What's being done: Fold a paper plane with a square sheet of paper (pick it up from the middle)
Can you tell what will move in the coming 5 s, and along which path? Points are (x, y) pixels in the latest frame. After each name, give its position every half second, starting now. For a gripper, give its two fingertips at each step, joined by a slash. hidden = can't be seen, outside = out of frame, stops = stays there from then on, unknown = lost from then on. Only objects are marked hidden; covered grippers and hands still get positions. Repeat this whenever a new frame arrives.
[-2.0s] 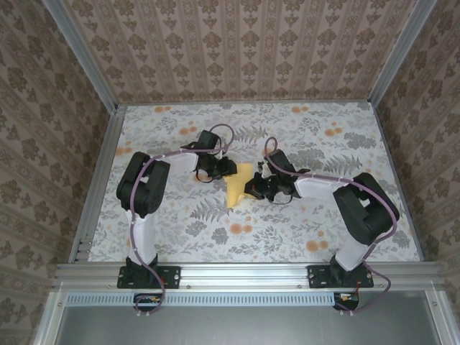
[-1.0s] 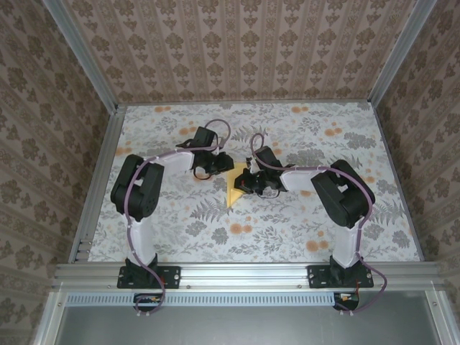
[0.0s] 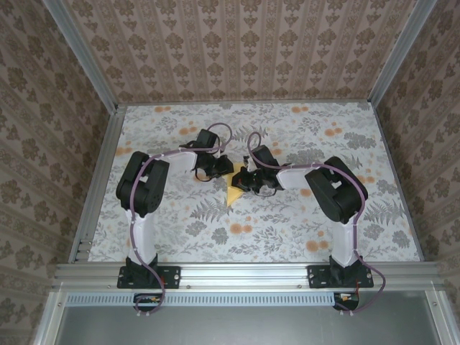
robot's left gripper: (229, 173)/(232, 172) (229, 173)/(232, 172) (229, 173)/(232, 172) (229, 173)/(232, 172) (216, 169)/(219, 168) (211, 182)/(213, 181) (226, 191)/(227, 190) (228, 197)/(229, 196) (229, 200)/(230, 199) (230, 203)/(231, 203) (227, 208)/(229, 208)

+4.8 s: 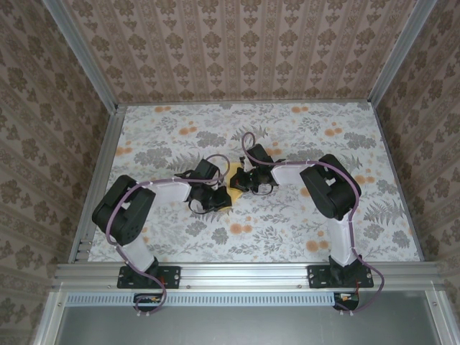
robot's right gripper: (230, 188)/(230, 188) (230, 188)/(230, 188) (230, 188)/(230, 188) (235, 184)/(236, 184) (235, 198)/(235, 198) (234, 198)/(234, 198) (234, 197)/(234, 197) (238, 190)/(238, 190) (234, 197)/(234, 197) (240, 187)/(240, 188) (250, 176)/(250, 176)

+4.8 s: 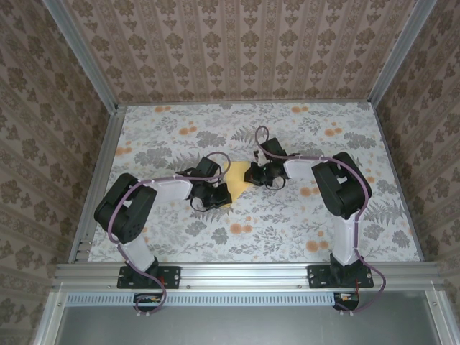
yellow paper sheet: (236, 181) (236, 181) (236, 181) (236, 181) (236, 181) (236, 181) (236, 181) (236, 181) (236, 180) (243, 175) (247, 173)
robot's left gripper: (229, 204)/(229, 203) (229, 204)/(229, 203) (229, 204)/(229, 203) (228, 204)/(229, 203) (226, 202)/(230, 200) (227, 185)/(232, 183) (225, 188)/(228, 187) (222, 189)/(225, 189) (222, 189)/(225, 188) (206, 173)/(219, 170) (202, 173)/(220, 173)
robot's right gripper: (245, 181)/(246, 181) (245, 173)/(246, 173) (234, 194)/(234, 194) (246, 185)/(246, 185) (256, 167)/(260, 168) (250, 178)/(259, 183) (244, 182)/(252, 187) (242, 183)/(248, 187) (241, 183)/(241, 183) (247, 170)/(247, 170) (250, 175)/(250, 175)

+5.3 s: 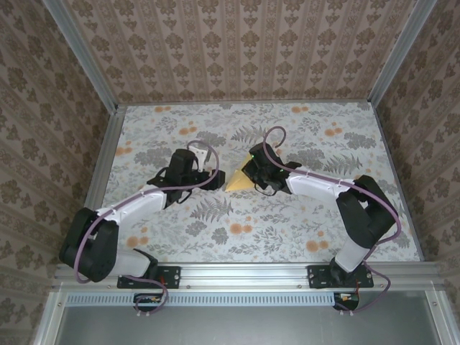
yellow paper sheet: (247, 175) (249, 180) (250, 182) (251, 182) (251, 183) (247, 181) (244, 182) stops
robot's left gripper: (204, 171)/(222, 174) (224, 176)/(237, 186) (237, 181)/(244, 191) (240, 182)/(242, 185) (240, 187)/(241, 188) (236, 185)/(238, 186) (235, 185)/(236, 186) (235, 186)/(236, 187) (234, 187)/(237, 188) (224, 182)/(232, 183) (227, 184)/(231, 184)
robot's right gripper: (247, 171)/(247, 171) (250, 177)/(250, 177) (249, 177)/(249, 177) (249, 178)/(250, 179) (255, 171)/(264, 182) (251, 176)/(261, 182) (242, 173)/(250, 177) (241, 175)/(250, 180) stops

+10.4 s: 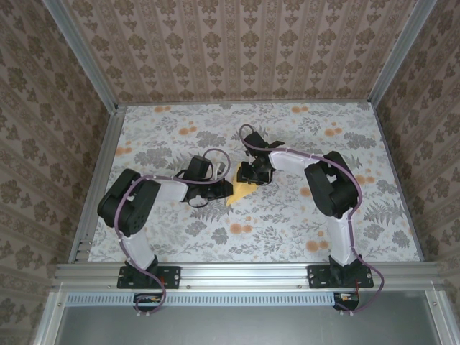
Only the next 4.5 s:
robot's left gripper: (231, 192)/(233, 192) (227, 184)/(229, 183) (233, 189)/(235, 188) (234, 191)/(235, 191) (233, 193)/(233, 193) (232, 193)/(233, 193) (233, 193)/(233, 193) (233, 193)/(233, 193) (233, 193)/(233, 193) (233, 190)/(236, 189)
robot's right gripper: (241, 182)/(250, 183) (241, 182)/(250, 183) (241, 182)/(251, 183) (242, 182)/(251, 184) (243, 182)/(251, 184) (241, 181)/(250, 183) (242, 181)/(252, 183) (237, 175)/(241, 176) (237, 182)/(240, 183) (237, 183)/(240, 184)

